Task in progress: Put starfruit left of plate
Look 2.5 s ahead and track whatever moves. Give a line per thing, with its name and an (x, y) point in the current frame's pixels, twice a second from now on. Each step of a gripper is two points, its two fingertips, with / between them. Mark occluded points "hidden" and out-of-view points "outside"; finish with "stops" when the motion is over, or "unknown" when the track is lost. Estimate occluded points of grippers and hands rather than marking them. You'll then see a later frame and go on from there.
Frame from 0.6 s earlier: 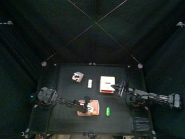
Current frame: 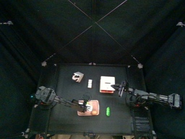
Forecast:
green starfruit: (87, 105) hidden hidden (72, 105) stops
robot's left gripper: (84, 105)/(90, 107) (77, 105)/(83, 107) (69, 105)/(75, 107) stops

